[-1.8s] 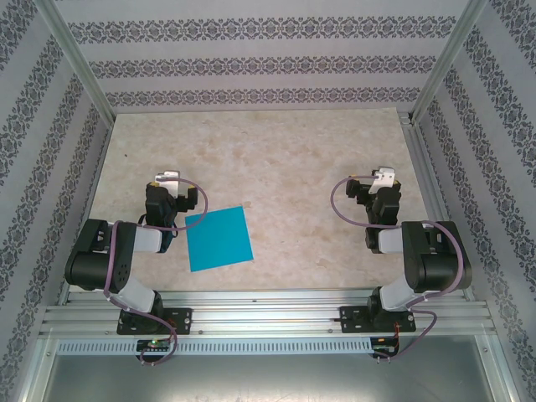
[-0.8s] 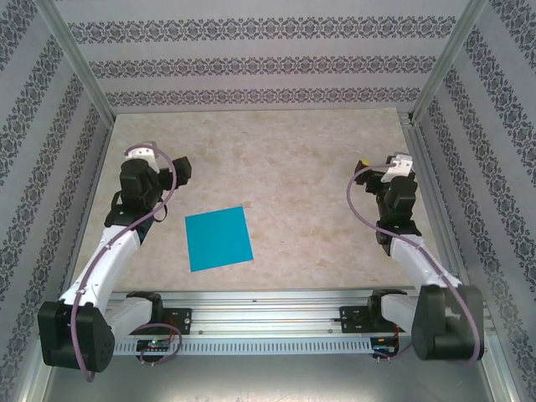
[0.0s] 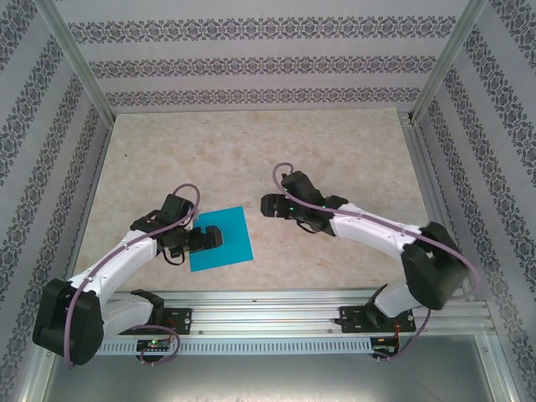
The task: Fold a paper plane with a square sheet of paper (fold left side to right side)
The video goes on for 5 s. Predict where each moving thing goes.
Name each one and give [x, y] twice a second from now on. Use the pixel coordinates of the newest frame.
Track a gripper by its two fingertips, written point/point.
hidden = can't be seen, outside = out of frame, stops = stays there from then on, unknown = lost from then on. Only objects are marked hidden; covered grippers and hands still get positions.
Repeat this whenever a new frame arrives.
blue square paper sheet: [219, 239] [219, 239] [219, 239] [218, 238] [226, 232] [273, 209] [313, 185] [306, 176] [305, 176] [297, 188] [270, 229]
robot's left gripper: [192, 250]/[218, 242] [190, 265]/[217, 255] [194, 265]/[219, 254] [194, 265]/[220, 254] [194, 249]/[219, 240] [200, 216]/[224, 209] [241, 170]/[252, 172] [270, 171]/[275, 181] [282, 180]/[282, 180] [272, 194]/[272, 194] [245, 233]/[246, 233]
robot's right gripper: [266, 205]/[288, 206] [227, 208]/[248, 208] [221, 216]/[243, 215] [216, 225]/[233, 224] [228, 223]/[233, 223] [272, 194]/[275, 196] [309, 177]/[310, 177] [313, 167]/[312, 166] [313, 167]/[312, 166] [320, 174]/[329, 177] [322, 211]/[335, 219]

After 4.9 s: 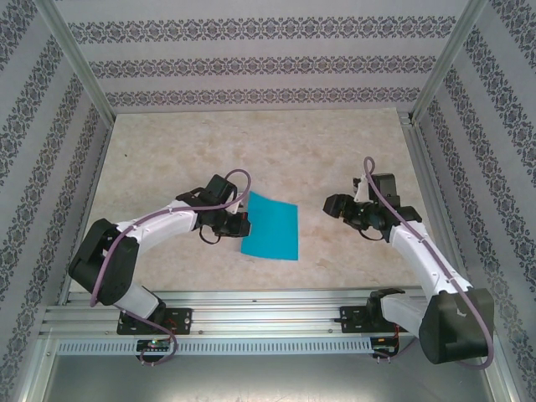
robot's left gripper: [249, 234]/[249, 234] [240, 235]/[244, 235] [247, 229]/[259, 229] [253, 227]/[263, 227] [254, 228]/[263, 227] [255, 227]/[264, 227] [250, 222]/[262, 222] [236, 227]/[251, 222] [251, 231]/[265, 226] [260, 231]/[273, 227] [261, 231]/[272, 228]
robot's right gripper: [324, 207]/[337, 214] [296, 217]/[306, 224] [281, 219]/[290, 225] [269, 210]/[276, 217] [254, 205]/[261, 213] [250, 212]/[253, 215] [257, 215]/[257, 215] [276, 216]/[276, 216] [284, 220]/[284, 220] [285, 221]/[286, 221] [288, 218]/[294, 222]

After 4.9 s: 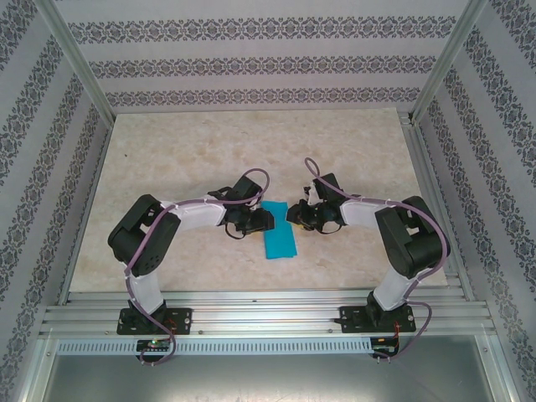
robot's left gripper: [261, 231]/[272, 228] [260, 231]/[272, 228] [260, 231]/[273, 228] [260, 231]/[274, 228] [260, 231]/[274, 228] [260, 231]/[274, 228] [260, 231]/[274, 228] [260, 229]/[276, 226] [268, 210]/[279, 208] [274, 224]/[282, 223] [272, 229]/[279, 228]
robot's right gripper: [286, 220]/[291, 223] [299, 222]/[305, 226] [302, 225]/[308, 229] [303, 226]/[309, 230] [299, 229]/[304, 232] [287, 236]/[290, 238] stops

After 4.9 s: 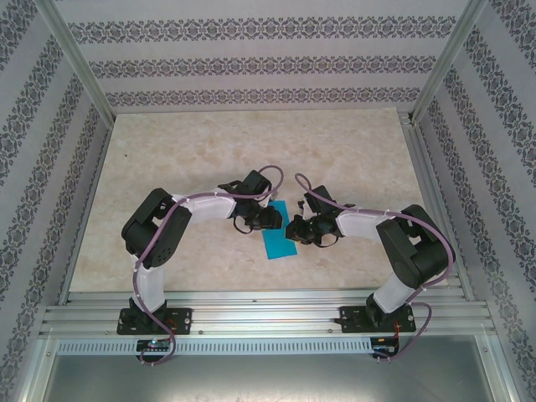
robot's left gripper: [273, 228]/[279, 228] [271, 230]/[278, 230] [272, 230]/[278, 230] [271, 230]/[278, 230] [266, 226]/[274, 225] [257, 215]/[264, 213] [248, 203]/[254, 202] [265, 213]/[269, 213] [265, 212]/[268, 212] [259, 203]/[262, 202] [253, 197]/[257, 197]

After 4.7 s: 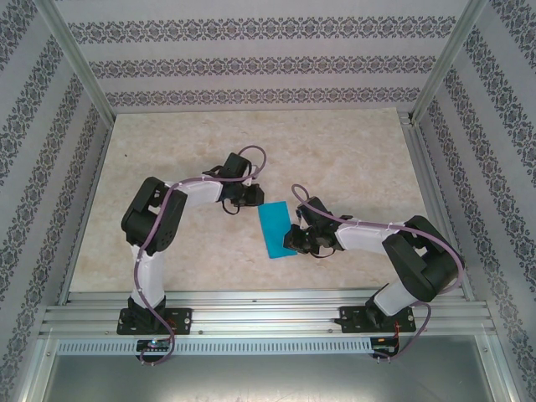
robot's left gripper: [258, 201]/[261, 201] [264, 202]/[267, 202] [267, 215]/[270, 215] stops
robot's right gripper: [285, 247]/[287, 248] [286, 247]/[288, 248] [288, 247]/[290, 247] [272, 238]/[275, 238] [261, 245]/[264, 245] [263, 250]/[265, 251] [263, 254]/[265, 254] [265, 265]/[267, 265] [261, 246]/[263, 246] [268, 255]/[273, 254] [260, 241]/[265, 240]

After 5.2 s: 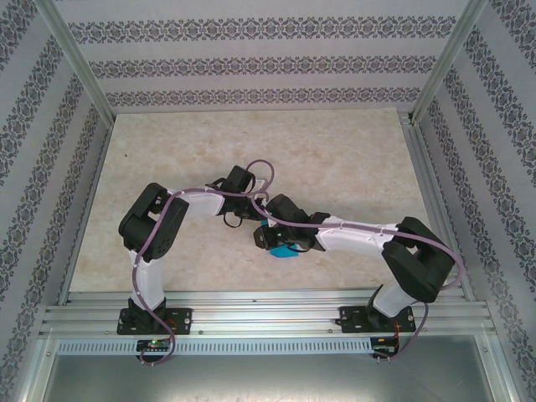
robot's left gripper: [267, 216]/[270, 216] [267, 216]/[270, 216] [267, 216]/[270, 216] [267, 216]/[270, 216] [267, 215]/[270, 216] [264, 215]/[269, 216] [262, 224]/[265, 224] [268, 228]/[271, 228] [269, 233]/[272, 233] stops
robot's right gripper: [256, 240]/[261, 238] [260, 249]/[265, 247] [261, 260]/[264, 259] [266, 251]/[271, 251] [278, 223]/[281, 224] [277, 223]/[280, 223] [277, 223]/[280, 224] [277, 223]/[280, 224] [277, 221]/[280, 222] [266, 212]/[269, 213] [267, 211]/[269, 212]

